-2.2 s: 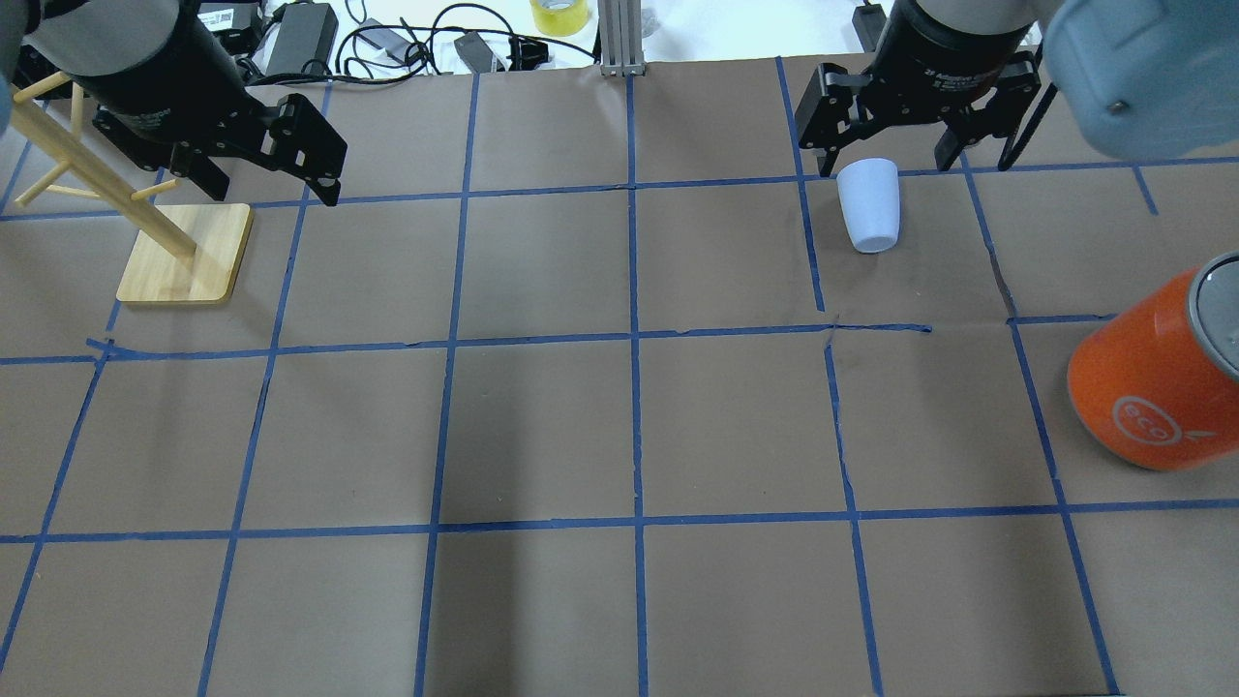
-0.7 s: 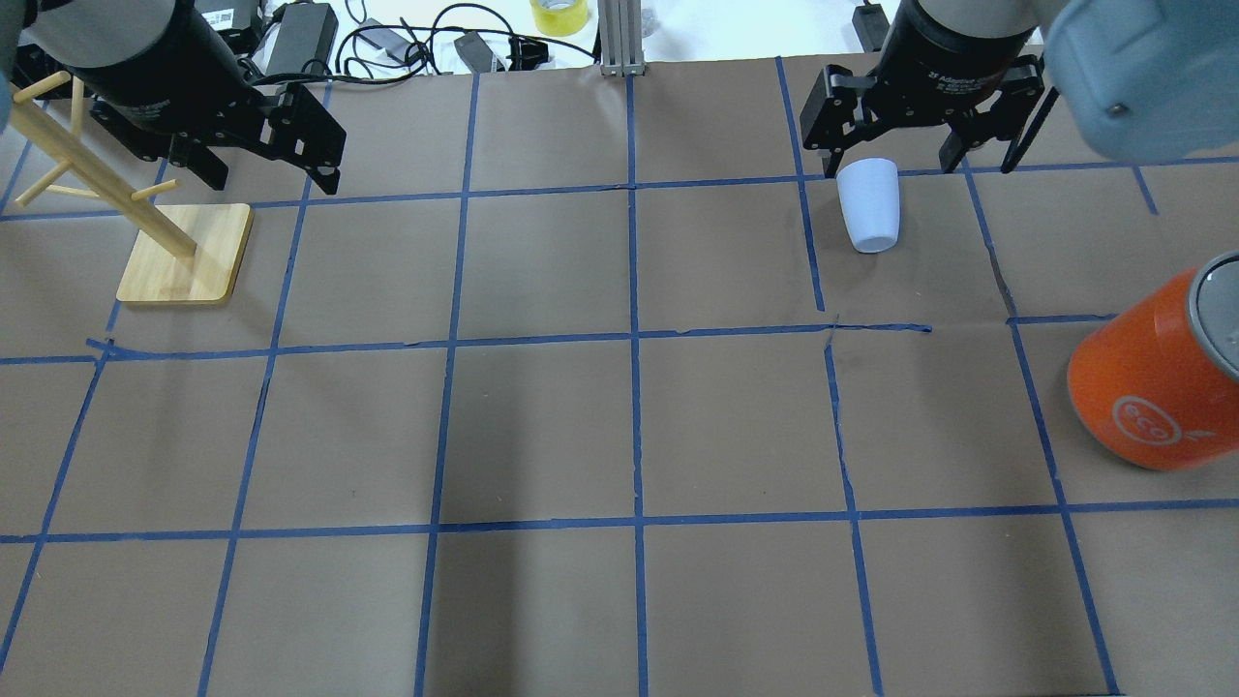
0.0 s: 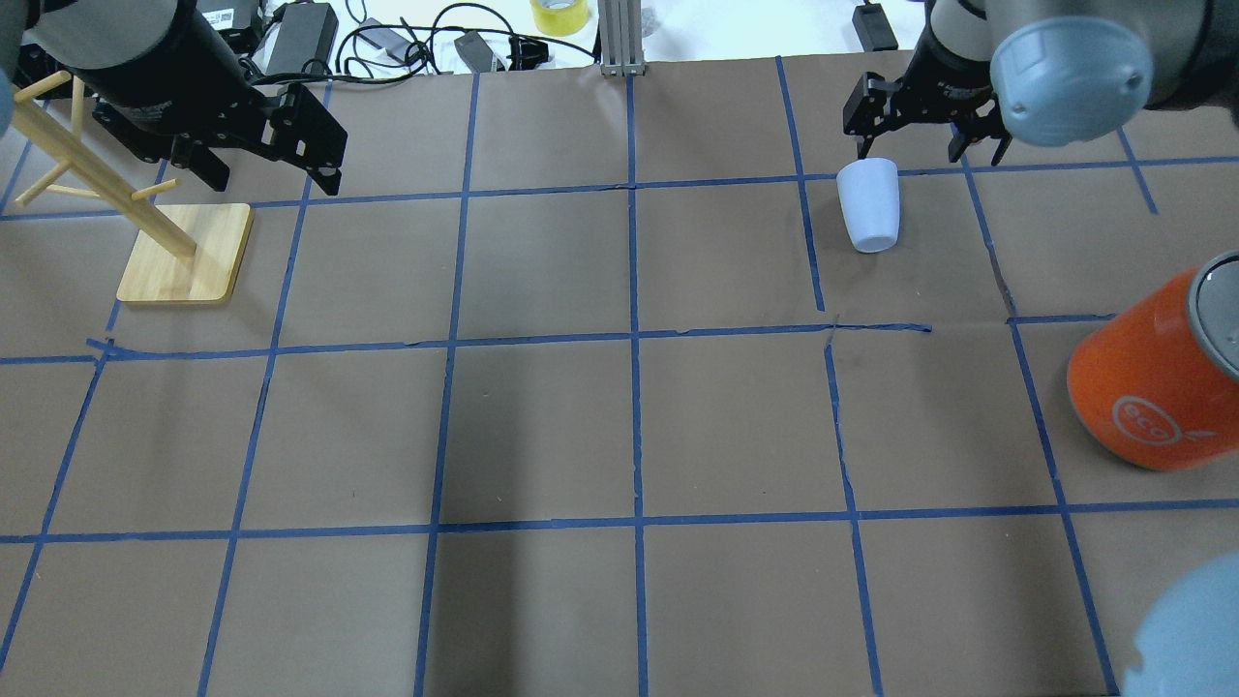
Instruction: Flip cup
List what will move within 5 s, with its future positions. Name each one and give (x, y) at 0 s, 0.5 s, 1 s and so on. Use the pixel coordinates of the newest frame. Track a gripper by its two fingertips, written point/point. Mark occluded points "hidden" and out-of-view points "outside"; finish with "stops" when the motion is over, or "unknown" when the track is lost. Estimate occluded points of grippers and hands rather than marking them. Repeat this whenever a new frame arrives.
pale blue cup: (869, 205) (869, 205) (866, 207) (822, 210) (743, 211) (666, 213) (622, 245) (588, 276) stops
robot's right gripper: (868, 147)/(952, 150) (845, 183)/(914, 187) (834, 196)/(898, 198) (835, 191)/(888, 194) (734, 182)/(788, 176) (608, 225)/(651, 192) (578, 267)/(590, 216) (579, 307)/(580, 256) (586, 314)/(586, 259) (588, 301)/(589, 237) (685, 235)/(700, 162)

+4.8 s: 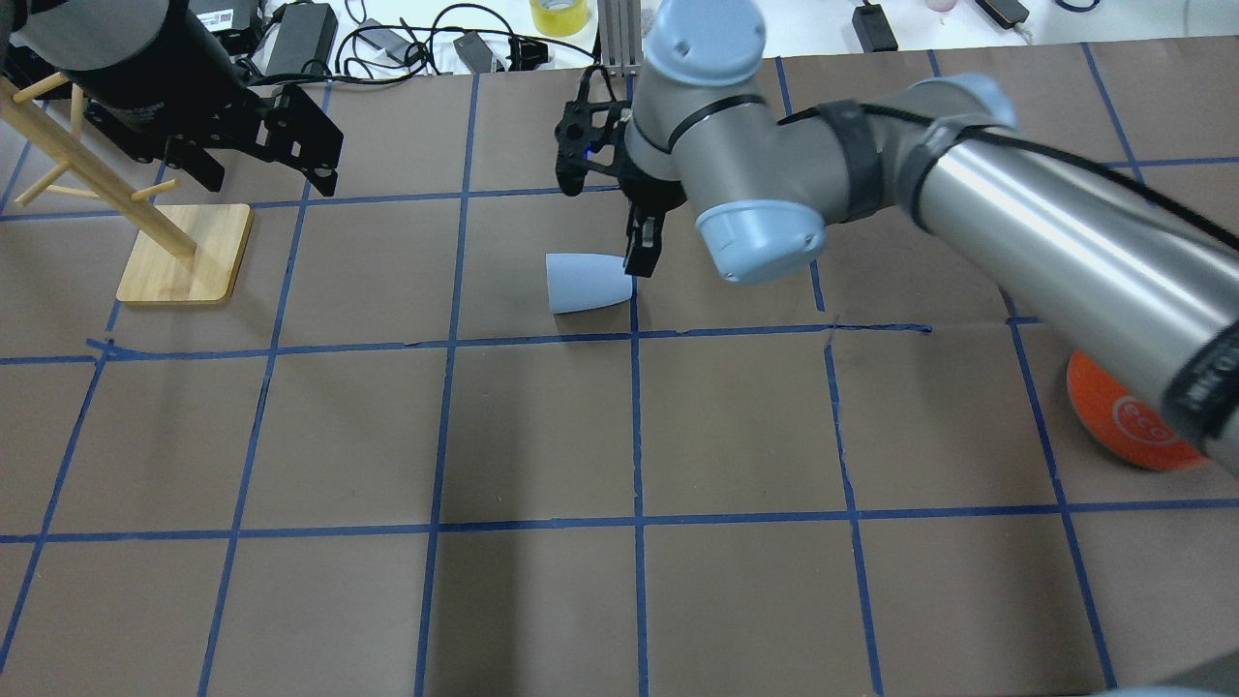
robot's left gripper: (226, 184)/(328, 186) (229, 184)/(331, 185) (252, 187)/(349, 185) (323, 192)/(403, 176) (407, 212)/(461, 180) (454, 230)/(496, 196) (499, 259)/(533, 223) (537, 272)/(570, 231) (555, 273)/(587, 232) (571, 263)/(587, 241) (579, 239)/(581, 235)
robot's right gripper: (633, 262)/(642, 192) (802, 199)/(835, 125) (890, 194)/(970, 141) (874, 188)/(982, 165) (853, 183)/(966, 173) (849, 193)/(960, 184) stops

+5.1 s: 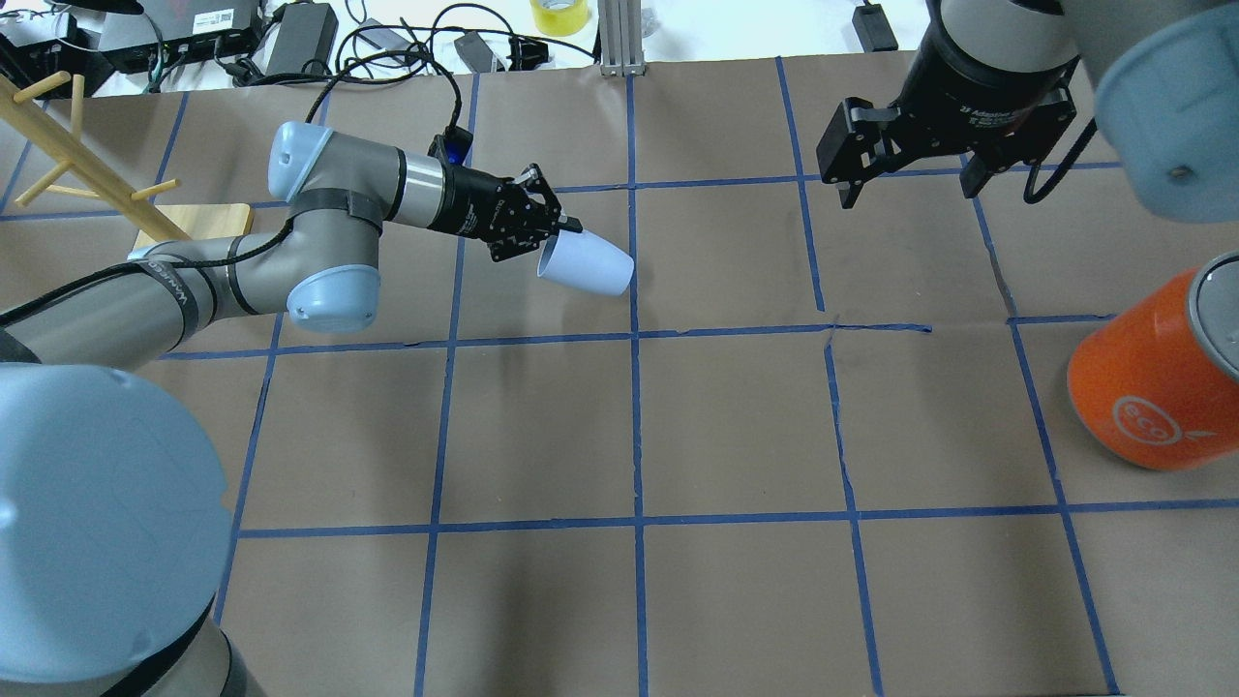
pale blue cup: (585, 261) (539, 219) (465, 215) (362, 213) (358, 213) (356, 220) (354, 233) stops
robot's left gripper: (578, 229)/(580, 225) (541, 185)/(543, 182) (458, 189)/(461, 187) (386, 195)/(390, 195) (380, 181)/(383, 181) (379, 198)/(383, 198) (377, 213)/(381, 213) (362, 212)/(392, 212) (325, 208)/(397, 207) (309, 188)/(405, 185) (266, 183)/(374, 179)

